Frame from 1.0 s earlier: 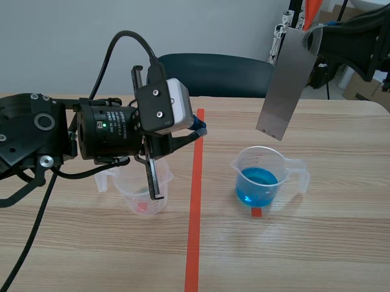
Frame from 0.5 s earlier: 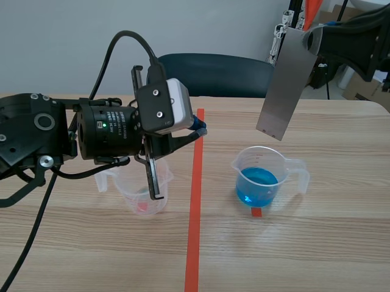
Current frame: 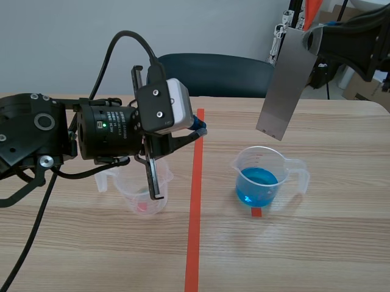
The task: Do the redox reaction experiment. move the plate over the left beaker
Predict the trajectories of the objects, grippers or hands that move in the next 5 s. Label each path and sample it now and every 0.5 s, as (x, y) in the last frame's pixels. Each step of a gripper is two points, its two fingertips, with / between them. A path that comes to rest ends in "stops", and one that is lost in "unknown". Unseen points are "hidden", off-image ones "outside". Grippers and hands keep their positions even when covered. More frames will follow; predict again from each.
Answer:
metal plate with orange ribbon: (286, 83) (286, 83) (284, 83) (267, 81) (224, 73) (176, 76) (144, 87) (126, 92) (108, 96) (104, 102) (107, 105)
robot's left gripper: (202, 130)/(202, 130) (202, 130)/(202, 130) (194, 142)/(194, 142) (139, 176)/(139, 176) (87, 216)/(87, 216) (79, 246)/(79, 246) (33, 263)/(33, 263) (20, 274)/(20, 274) outside/(37, 288) stops
robot's right gripper: (314, 38)/(314, 38) (314, 38)/(314, 38) (314, 38)/(314, 38) (295, 38)/(295, 38) (243, 26)/(244, 25) (185, 36)/(186, 35) (138, 40)/(139, 40) (101, 49)/(102, 48) (89, 47)/(90, 47) (97, 61)/(98, 60) (98, 62)/(98, 61)

